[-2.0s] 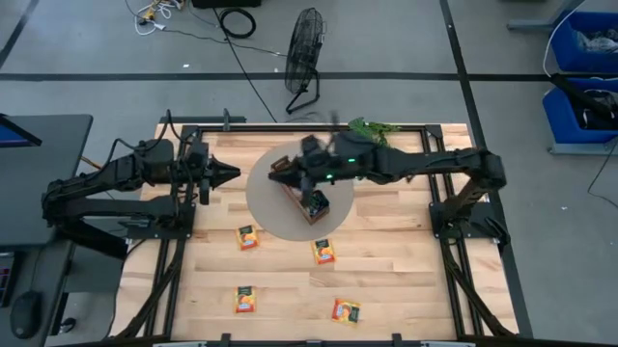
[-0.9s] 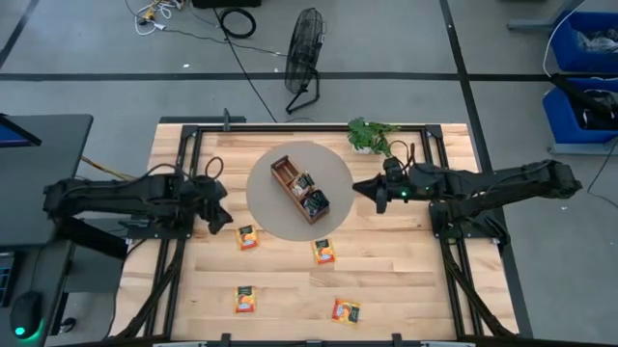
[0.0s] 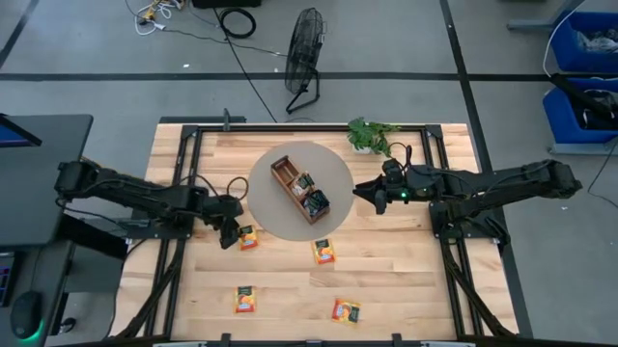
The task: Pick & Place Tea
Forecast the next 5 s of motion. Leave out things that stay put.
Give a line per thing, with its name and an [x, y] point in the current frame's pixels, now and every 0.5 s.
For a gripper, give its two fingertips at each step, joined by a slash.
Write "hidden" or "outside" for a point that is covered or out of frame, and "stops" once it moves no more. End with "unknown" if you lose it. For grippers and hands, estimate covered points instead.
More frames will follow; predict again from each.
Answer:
yellow tea packet: [247, 237] [251, 237] [252, 241] [254, 242] [255, 243] [256, 239] [259, 236] [270, 227] [281, 210] [283, 204] [282, 204]
robot's left gripper: [238, 227]/[241, 236] [240, 229]/[242, 238] [243, 233]/[243, 233] [250, 234]/[250, 236] [250, 229]/[252, 240] [248, 231]/[249, 238] [251, 233]/[251, 233] [268, 220]/[268, 220] [279, 199]/[279, 199] [280, 194]/[280, 194] [279, 194]/[279, 194]
robot's right gripper: [352, 191]/[355, 187] [353, 191]/[356, 187] [353, 189]/[356, 186] [353, 190]/[356, 186] [354, 191]/[357, 187] [354, 188]/[358, 185] [351, 183]/[354, 180] [348, 192]/[350, 193] [322, 196]/[325, 196] [297, 199]/[302, 197] [290, 194]/[295, 192]

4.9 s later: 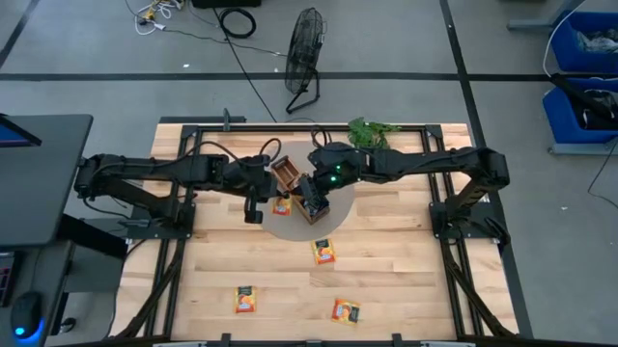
yellow tea packet: [282, 204] [282, 204] [284, 205] [287, 191] [290, 177] [288, 172] [283, 173] [281, 172] [280, 186] [280, 195] [279, 196]
robot's left gripper: [279, 194]/[279, 194] [279, 194]/[279, 194] [280, 195]/[280, 196] [280, 177]/[280, 181] [279, 175]/[279, 181] [279, 173]/[278, 181] [279, 173]/[278, 180] [279, 177]/[279, 178] [273, 196]/[273, 196] stops
robot's right gripper: [291, 192]/[296, 190] [285, 196]/[291, 195] [287, 199]/[287, 199] [302, 174]/[302, 174] [303, 165]/[303, 165] [300, 169]/[300, 169] [291, 172]/[291, 172] [289, 174]/[289, 174] [301, 188]/[303, 182] [290, 188]/[294, 180] [282, 196]/[285, 188]

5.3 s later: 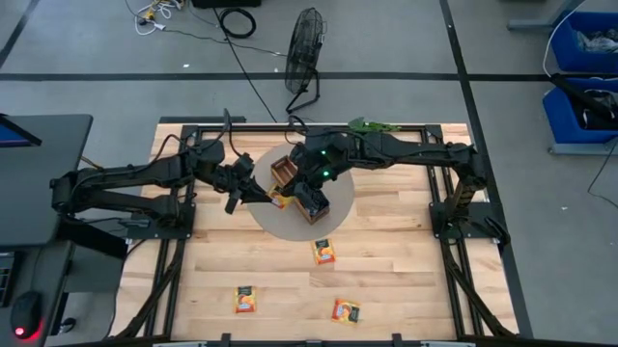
yellow tea packet: [279, 197] [283, 190] [286, 180] [287, 171] [288, 163] [288, 165] stops
robot's left gripper: [271, 200]/[271, 200] [271, 194]/[271, 196] [249, 174]/[249, 177] [234, 168]/[235, 171] stops
robot's right gripper: [282, 195]/[284, 190] [286, 190]/[286, 190] [292, 165]/[292, 165] [296, 153]/[296, 153] [294, 159]/[294, 159] [293, 161]/[293, 161] [292, 165]/[292, 165] [292, 167]/[292, 167] [290, 168]/[295, 165] [286, 174]/[291, 169] [302, 219]/[303, 212]

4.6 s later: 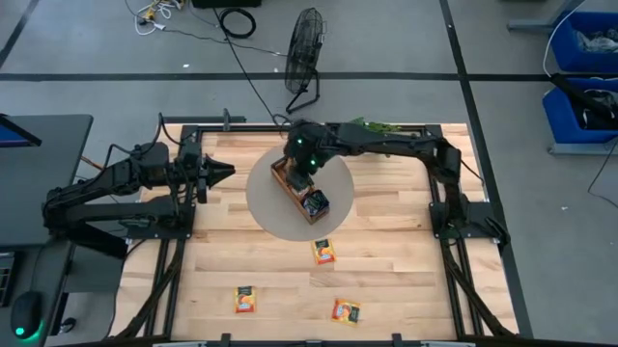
yellow tea packet: [323, 251] [323, 251] [323, 251] [323, 251] [323, 250] [322, 250] [322, 250] [320, 251] [310, 234] [295, 195] [281, 159]
robot's left gripper: [234, 168]/[235, 171] [235, 168]/[235, 171] [235, 168]/[235, 171] [235, 169]/[236, 172] [235, 169]/[236, 172] [235, 170]/[236, 174] [235, 171]/[236, 174] [234, 172]/[235, 175] [235, 171]/[235, 174] [236, 165]/[236, 168] [253, 167]/[256, 172]
robot's right gripper: [287, 181]/[291, 176] [307, 226]/[307, 220] [309, 244]/[309, 239] [326, 250]/[327, 243] [325, 248]/[329, 234] [326, 251]/[330, 237] [326, 249]/[329, 239] [328, 249]/[328, 249] [313, 234]/[313, 234] [294, 187]/[294, 187] [287, 152]/[287, 152]

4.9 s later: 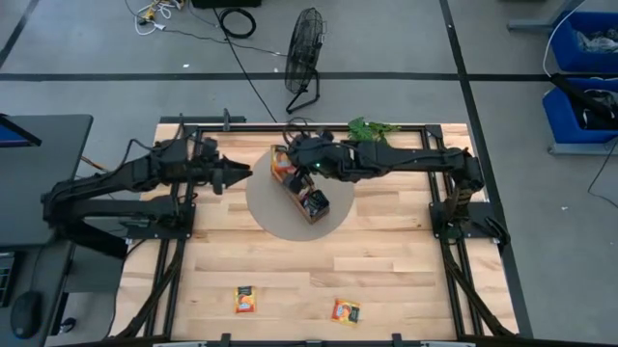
yellow tea packet: [282, 159] [279, 156] [277, 155] [273, 165] [275, 174] [273, 184] [271, 193] [272, 193] [272, 193] [278, 176] [284, 156]
robot's left gripper: [249, 168]/[251, 173] [264, 167]/[268, 172] [270, 163]/[272, 169] [272, 169]/[272, 169] [271, 180]/[271, 180] [267, 195]/[267, 195] [266, 198]/[266, 198] [266, 198]/[266, 199] [266, 198]/[266, 198] [263, 187]/[263, 189] [237, 160]/[237, 162]
robot's right gripper: [287, 155]/[287, 155] [283, 150]/[283, 150] [282, 151]/[282, 151] [277, 163]/[277, 163] [286, 160]/[289, 155] [288, 174]/[291, 167] [274, 184]/[277, 177] [271, 190]/[273, 185] [272, 187]/[272, 187] [278, 172]/[278, 172] [293, 138]/[293, 138]

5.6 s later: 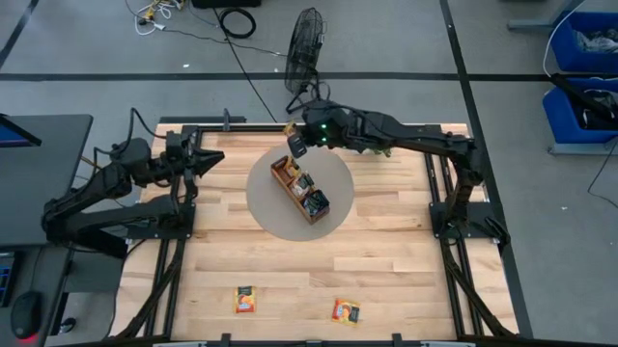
yellow tea packet: [293, 131] [287, 150] [285, 166] [286, 171] stops
robot's left gripper: [225, 154]/[225, 156] [225, 154]/[225, 156] [225, 154]/[225, 156] [225, 154]/[225, 156] [225, 154]/[225, 156] [225, 154]/[225, 156] [225, 154]/[225, 156] [226, 184]/[226, 186] [229, 214]/[226, 221] [236, 249]/[235, 259] [248, 271]/[248, 283]
robot's right gripper: [298, 130]/[298, 130] [291, 144]/[291, 144] [290, 157]/[290, 157] [291, 166]/[291, 166] [291, 169]/[293, 167] [289, 168]/[295, 163] [285, 161]/[293, 153] [282, 168]/[288, 159] [281, 184]/[286, 173] [293, 204]/[296, 194] [310, 222]/[311, 211]

